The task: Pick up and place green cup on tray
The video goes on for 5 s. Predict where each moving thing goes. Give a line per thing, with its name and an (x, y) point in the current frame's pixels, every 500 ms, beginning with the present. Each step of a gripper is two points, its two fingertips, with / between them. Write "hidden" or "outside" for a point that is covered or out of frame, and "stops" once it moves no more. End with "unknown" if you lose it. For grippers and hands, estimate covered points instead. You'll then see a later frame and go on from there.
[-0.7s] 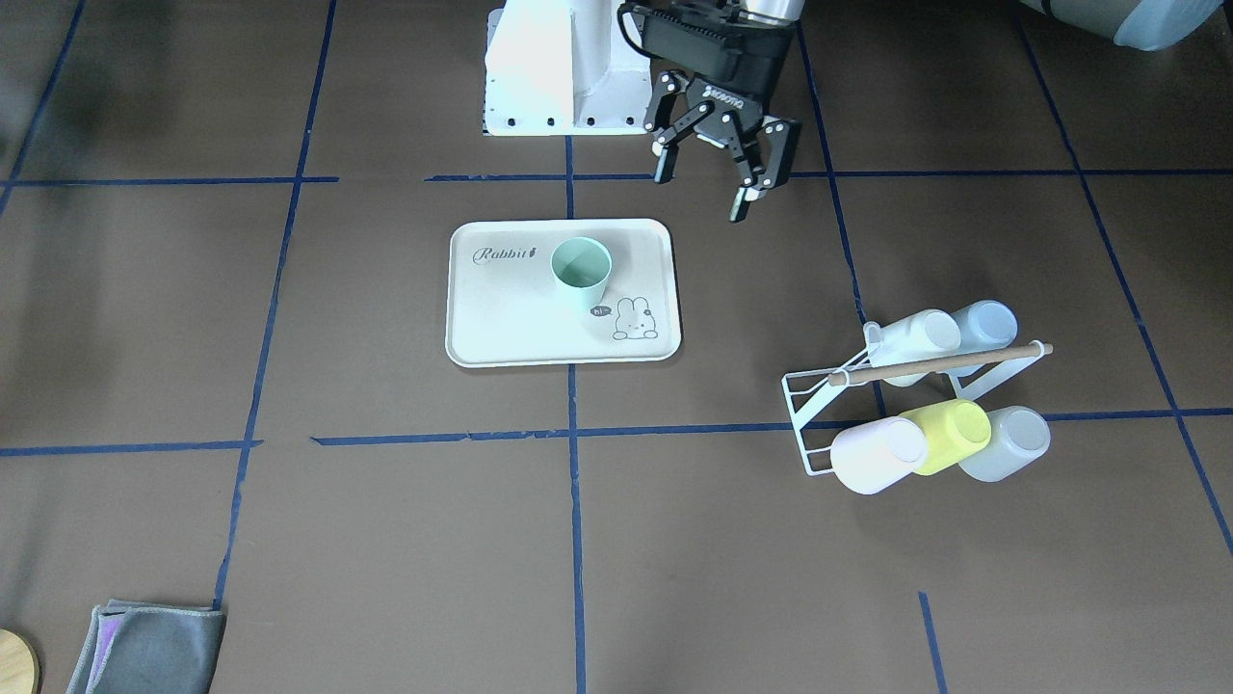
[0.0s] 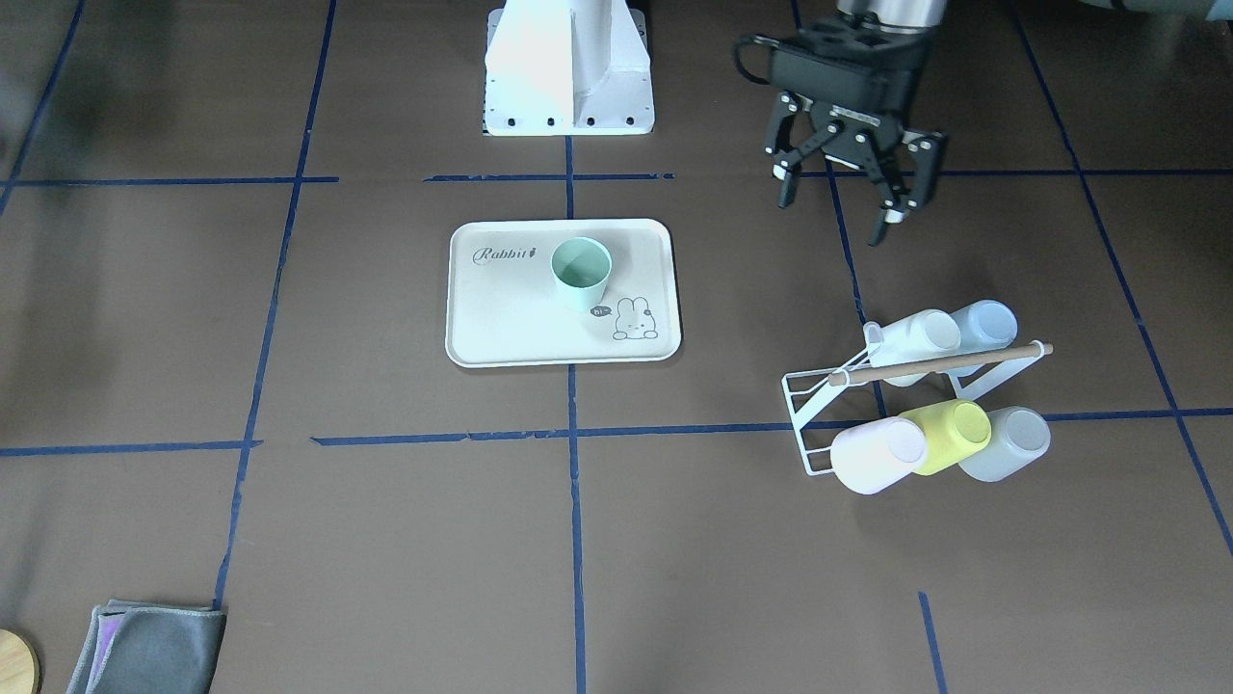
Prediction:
robot's left gripper: (870, 245)/(789, 211) (1087, 293)/(984, 264) outside/(1196, 279) outside/(1230, 271) outside outside stops

